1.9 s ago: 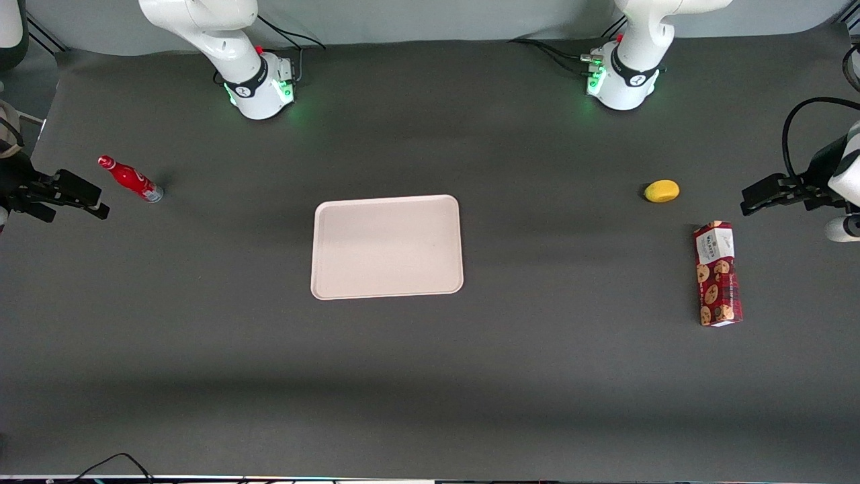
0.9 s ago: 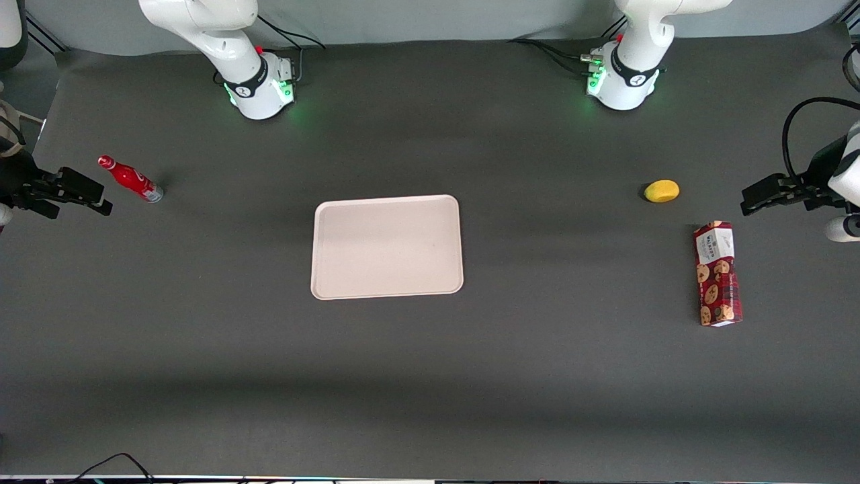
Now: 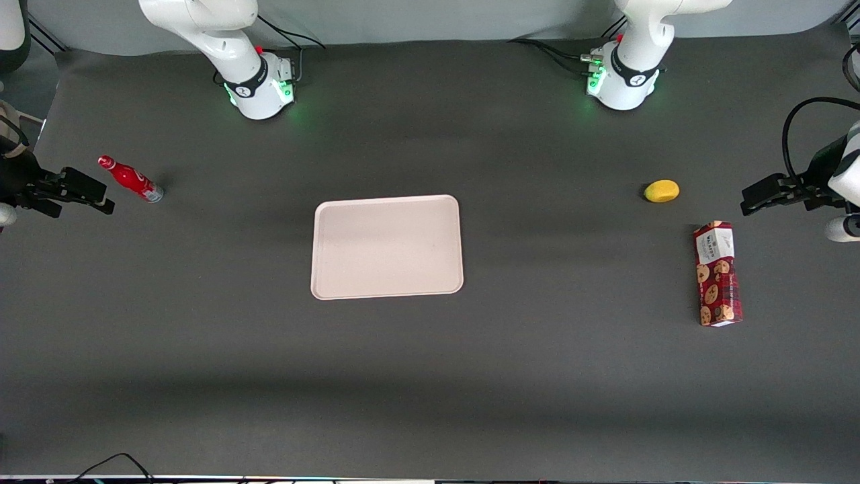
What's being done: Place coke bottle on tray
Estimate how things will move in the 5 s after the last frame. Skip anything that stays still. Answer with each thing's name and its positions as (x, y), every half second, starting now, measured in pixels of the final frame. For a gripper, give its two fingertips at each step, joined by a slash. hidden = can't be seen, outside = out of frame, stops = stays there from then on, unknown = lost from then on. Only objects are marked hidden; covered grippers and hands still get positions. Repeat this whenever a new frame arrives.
red coke bottle: (133, 180) (133, 180) (133, 180) (133, 180) (133, 180) (133, 180) (133, 180) (133, 180) (133, 180) (132, 181) (106, 179)
gripper: (63, 214)/(112, 211) (52, 209)/(100, 204) (59, 186)/(101, 178) (79, 185)/(116, 177) (81, 176)/(116, 167) (88, 169)/(122, 162) (91, 170)/(125, 163) (94, 171)/(127, 163) (103, 174)/(121, 169) (106, 175)/(118, 171) (82, 174)/(94, 168)

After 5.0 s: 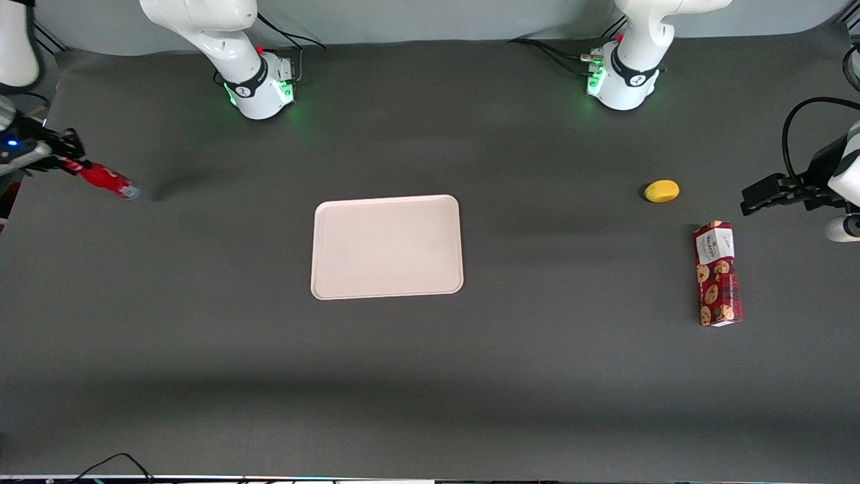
red coke bottle: (105, 179) (73, 174) (98, 184) (202, 218) (311, 256) (329, 265) stops
gripper: (77, 173)/(89, 168) outside/(11, 143) (62, 180)/(78, 174) (187, 207)/(203, 204) (292, 246)/(306, 246) (311, 259)/(324, 259) (316, 259)/(329, 259) (304, 258)/(340, 259) (296, 262)/(335, 262) (203, 230)/(252, 232) (133, 206)/(181, 212)

